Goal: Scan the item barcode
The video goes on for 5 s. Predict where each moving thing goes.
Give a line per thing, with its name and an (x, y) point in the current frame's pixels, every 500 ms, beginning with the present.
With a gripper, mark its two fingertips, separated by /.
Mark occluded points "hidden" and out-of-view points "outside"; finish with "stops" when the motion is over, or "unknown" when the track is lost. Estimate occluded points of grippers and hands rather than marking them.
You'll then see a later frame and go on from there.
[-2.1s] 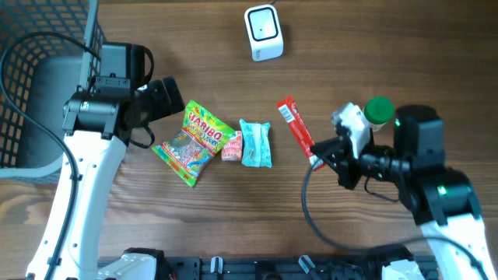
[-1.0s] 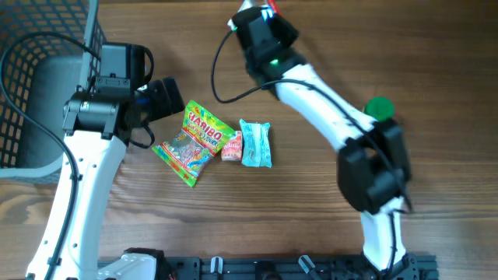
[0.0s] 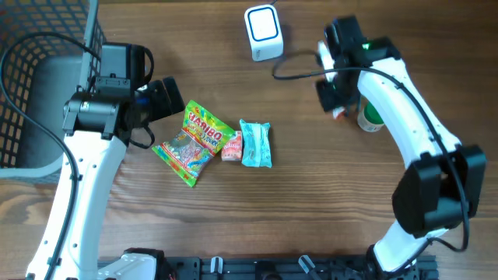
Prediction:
red stick packet: (336, 95) (331, 124) (339, 121) hidden hidden hidden hidden hidden (351, 119) stops
light blue packet: (256, 144) (256, 144) (256, 144) (256, 144) (256, 144) (256, 144) (256, 144) (256, 144) (256, 144) (283, 141) (290, 141)
right gripper: (333, 104)/(339, 105) (325, 123)/(331, 127) (323, 123)/(324, 138) (312, 119)/(313, 134) (301, 114)/(301, 131) (294, 111)/(294, 129) (294, 111)/(294, 129) (298, 113)/(298, 124) (267, 132)/(267, 146) (279, 136)/(278, 147) (279, 140)/(279, 147)

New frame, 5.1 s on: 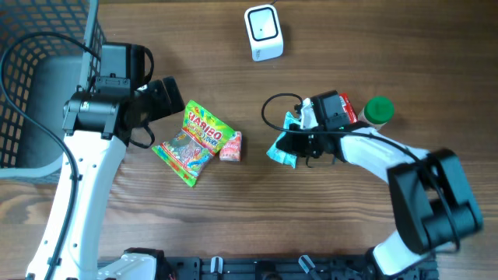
light blue packet: (289, 141) (289, 140) (289, 139) (295, 134) (326, 80) (341, 23) (276, 5) (263, 15) (259, 16) (310, 105) (331, 129)
right gripper: (278, 142)/(278, 147) (286, 117)/(288, 121) (296, 129)/(296, 134) (303, 124)/(304, 128) (335, 80)/(335, 86) (346, 31)/(347, 39) (271, 8)/(275, 13) (257, 12)/(260, 15) (252, 16)/(255, 20) (302, 91)/(309, 93) (310, 110)/(315, 116)

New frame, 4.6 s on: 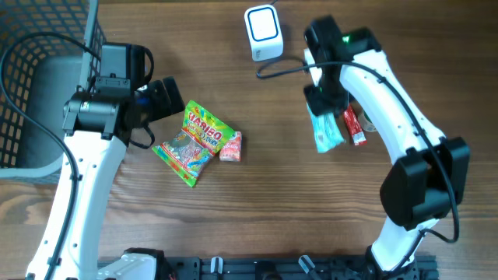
light blue packet: (323, 127) (333, 129) (343, 131) (351, 133) (351, 133) (351, 133) (351, 133) (351, 133) (351, 133) (351, 133) hidden
small pink packet: (230, 146) (230, 146) (230, 146) (230, 146) (230, 146) (230, 146) (230, 146) hidden (301, 135) hidden (300, 141)
right gripper: (315, 110)/(323, 111) (308, 110)/(313, 117) (301, 110)/(302, 123) (283, 115)/(282, 133) (234, 132)/(232, 150) (235, 133)/(233, 151) (257, 135)/(258, 150) (294, 132)/(298, 147) (297, 126)/(303, 142) (293, 122)/(300, 138) (289, 131)/(295, 149)

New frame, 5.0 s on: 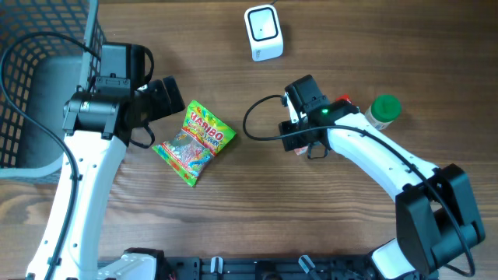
small pink packet: (300, 141) (296, 141) (295, 141) (294, 140) (289, 141) (282, 143) (274, 145) (274, 145) (285, 133) (301, 115) (309, 101)
right gripper: (289, 131)/(295, 149) (288, 130)/(293, 148) (285, 123)/(289, 144) (299, 127)/(302, 149) (303, 131)/(305, 150) (295, 131)/(296, 146) (286, 131)/(288, 142) (277, 138)/(279, 146) (290, 128)/(291, 134) (306, 112)/(307, 116) (313, 99)/(314, 104)

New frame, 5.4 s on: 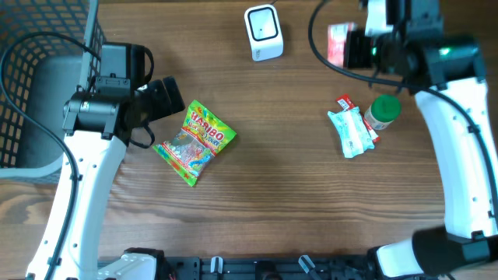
small pink packet: (342, 44) hidden hidden (350, 74) (361, 126) (362, 130) (362, 130) hidden (362, 130) stops
green Haribo bag: (194, 142) (194, 142) (194, 142) (194, 142) (194, 142) (194, 142) (207, 147) (241, 158) stops
left gripper: (173, 78)/(184, 107) (173, 78)/(184, 107) (173, 78)/(184, 107) (173, 78)/(184, 107) (173, 76)/(184, 105) (178, 99)/(171, 124) (198, 140)/(166, 154) (229, 140)/(199, 146) (236, 149)/(209, 151) (233, 134)/(219, 137) (232, 143)/(218, 146)
right gripper: (345, 45)/(345, 53) (268, 8)/(273, 12) (272, 3)/(277, 6) (345, 70)/(349, 78) (330, 110)/(334, 115) (283, 109)/(282, 116) (274, 129)/(272, 136) (276, 149)/(275, 157) (262, 152)/(261, 160) (246, 156)/(245, 162) (241, 157)/(241, 164)

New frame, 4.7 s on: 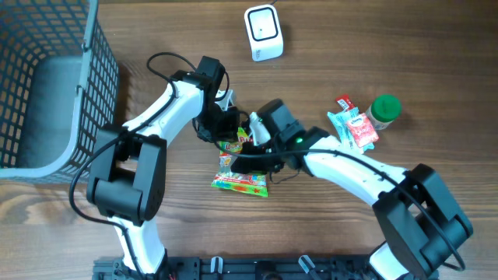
green Haribo bag: (242, 161) (242, 160) (243, 160) (277, 139) (324, 112) (269, 138) (241, 144) (239, 151) (247, 145) (255, 139) (259, 139)
left gripper: (236, 137)/(221, 140) (230, 146)/(216, 150) (225, 155)/(211, 159) (219, 141)/(211, 148) (214, 118)/(212, 128) (213, 117)/(212, 128) (212, 119)/(210, 129) (244, 152)/(229, 160) (249, 148)/(235, 156) (249, 138)/(239, 146) (240, 115)/(232, 123)
right gripper: (233, 163)/(233, 169) (245, 155)/(245, 162) (257, 147)/(257, 154) (285, 138)/(288, 144) (318, 128)/(326, 131) (270, 151)/(276, 155) (247, 155)/(254, 158) (281, 140)/(281, 151) (274, 131)/(274, 140) (264, 128)/(263, 136) (244, 162)/(243, 170)

